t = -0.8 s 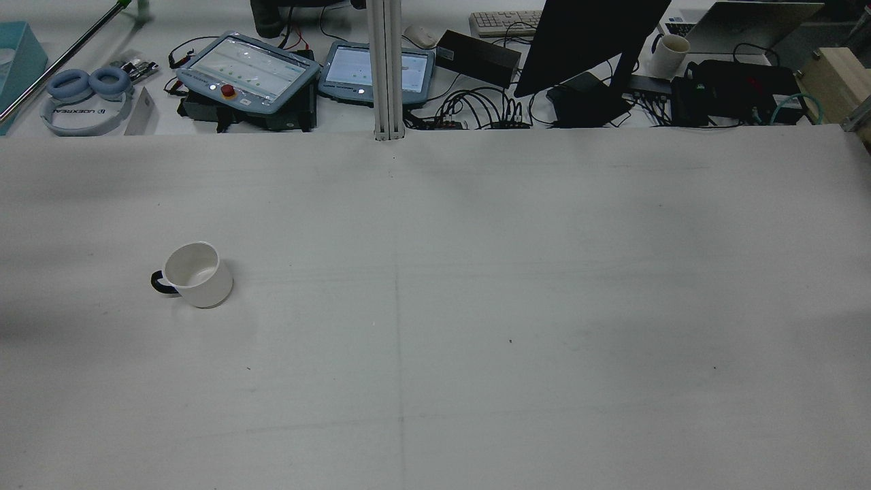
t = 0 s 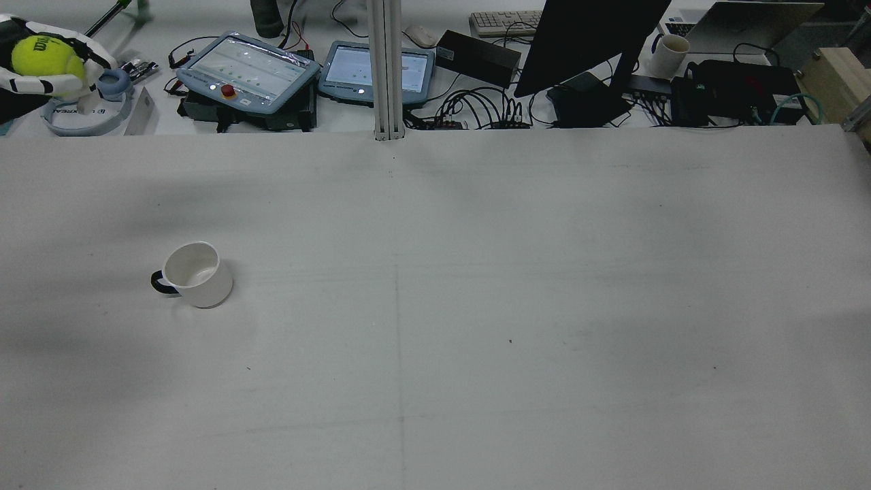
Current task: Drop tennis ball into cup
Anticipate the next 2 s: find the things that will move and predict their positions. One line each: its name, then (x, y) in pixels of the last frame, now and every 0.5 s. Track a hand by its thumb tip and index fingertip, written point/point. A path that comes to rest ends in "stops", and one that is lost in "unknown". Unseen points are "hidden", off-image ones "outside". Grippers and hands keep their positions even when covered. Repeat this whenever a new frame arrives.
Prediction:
yellow tennis ball: (48, 64) (129, 153) (154, 202) (145, 210) (180, 254)
black and white robot hand: (80, 83)/(116, 65) (153, 174)/(193, 154) (175, 223)/(223, 181) (167, 233)/(218, 170) (164, 237)/(210, 164)

